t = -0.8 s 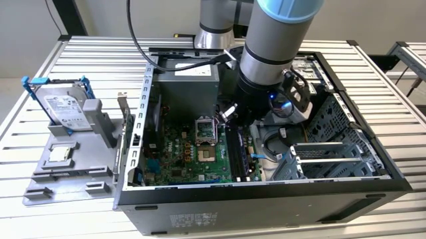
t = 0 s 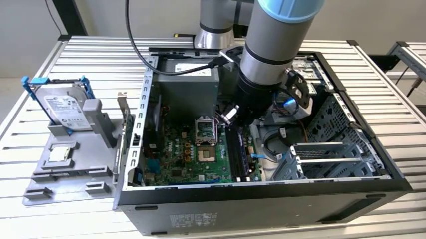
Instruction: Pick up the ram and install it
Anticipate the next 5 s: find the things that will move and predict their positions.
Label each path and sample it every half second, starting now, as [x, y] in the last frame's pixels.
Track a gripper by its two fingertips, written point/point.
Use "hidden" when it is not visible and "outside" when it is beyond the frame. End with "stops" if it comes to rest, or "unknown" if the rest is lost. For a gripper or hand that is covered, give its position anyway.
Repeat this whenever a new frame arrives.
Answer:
black robot gripper: [238, 129]/[242, 127] [238, 130]/[242, 127] [239, 130]/[242, 127] [239, 130]/[242, 127] [240, 131]/[242, 127] [240, 131]/[242, 127] [241, 131]/[242, 127] [242, 132]/[242, 127] [242, 133]/[242, 128] [243, 134]/[243, 129] [244, 136]/[243, 132]

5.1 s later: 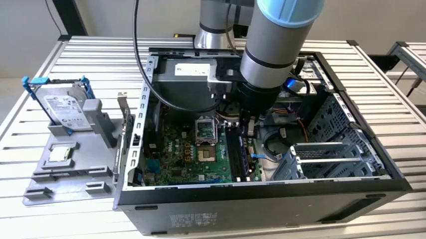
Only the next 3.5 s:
black robot gripper: [244, 137]/[244, 132] [245, 140]/[245, 135] [246, 143]/[245, 139] [247, 148]/[246, 143] [247, 150]/[246, 145] [247, 150]/[247, 145] [248, 147]/[247, 143] [251, 141]/[250, 136]

